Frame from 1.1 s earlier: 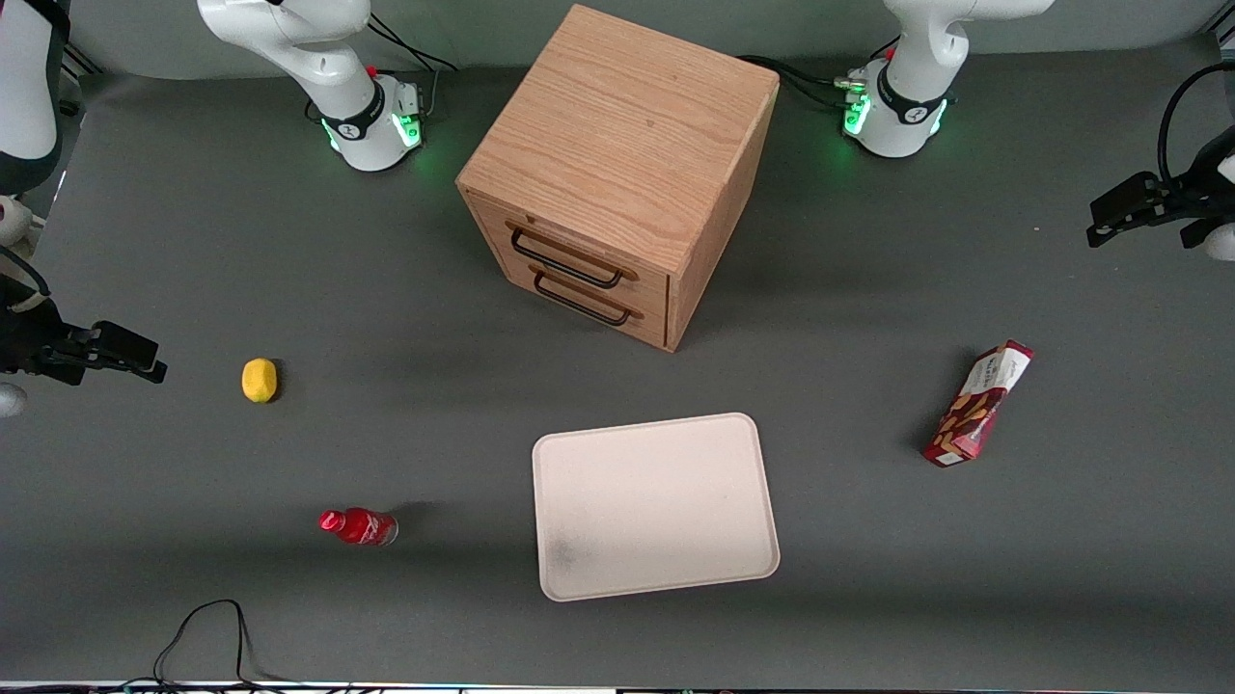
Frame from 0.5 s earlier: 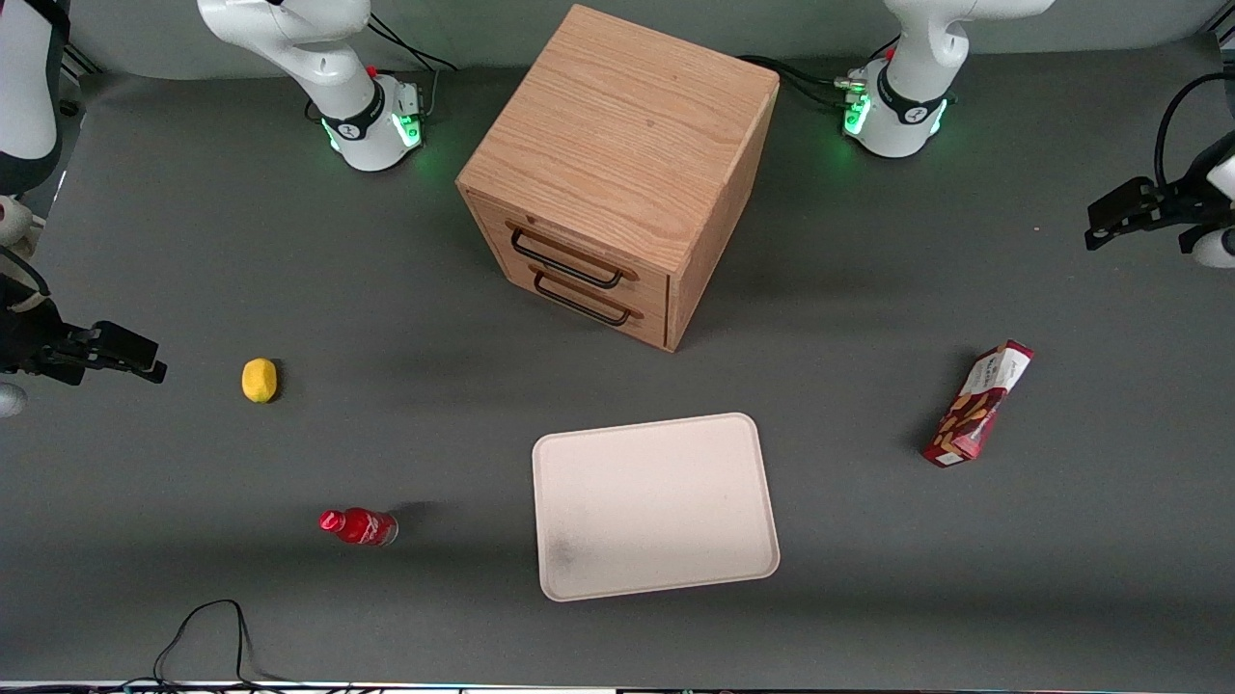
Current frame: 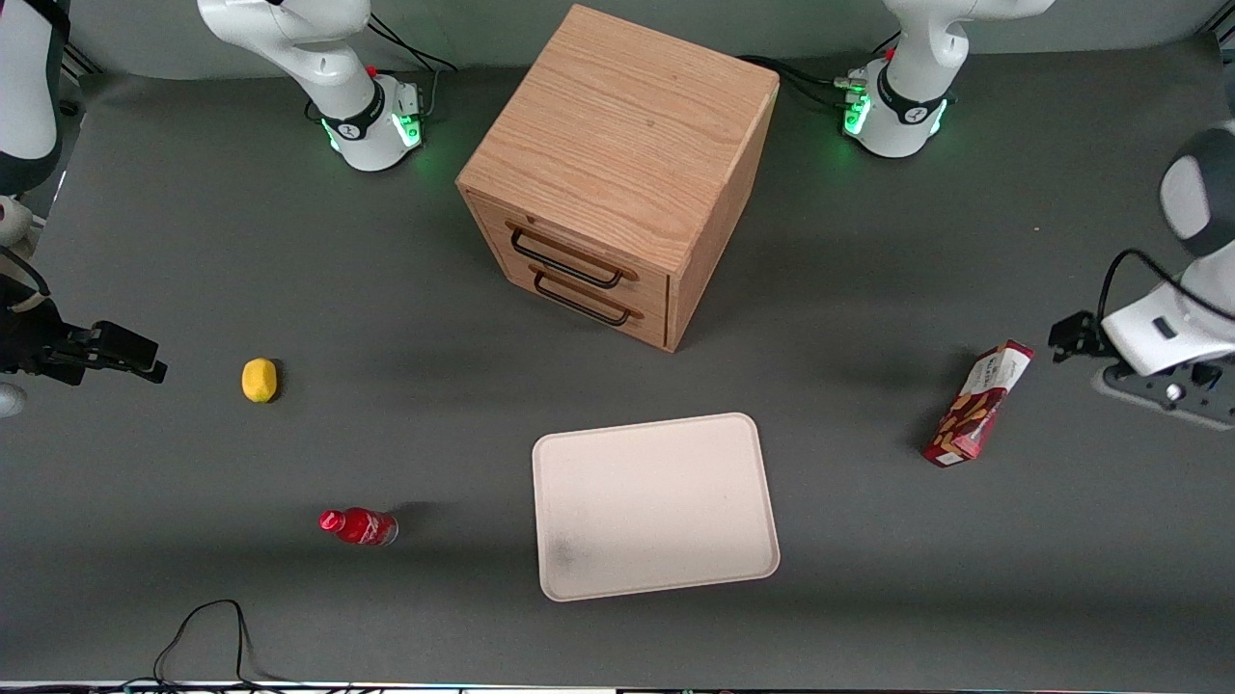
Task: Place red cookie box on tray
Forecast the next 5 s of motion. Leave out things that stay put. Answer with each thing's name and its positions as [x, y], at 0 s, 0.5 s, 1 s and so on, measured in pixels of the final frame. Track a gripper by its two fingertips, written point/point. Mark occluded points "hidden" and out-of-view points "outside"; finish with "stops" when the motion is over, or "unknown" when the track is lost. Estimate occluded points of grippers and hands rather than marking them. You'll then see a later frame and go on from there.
red cookie box: [978, 403] [978, 403] [977, 403] [975, 403] [989, 409] [953, 427] [861, 457] [776, 476] [744, 486] stops
gripper: [1059, 357]/[1136, 380] [996, 380]/[1054, 405] [962, 387]/[1012, 409] [970, 398]/[983, 404] [992, 409]/[995, 410] [979, 410]/[982, 410] [816, 476]/[819, 476] [745, 484]/[747, 484] [744, 486]/[750, 485] [729, 501]/[778, 493] [885, 419]/[950, 407]

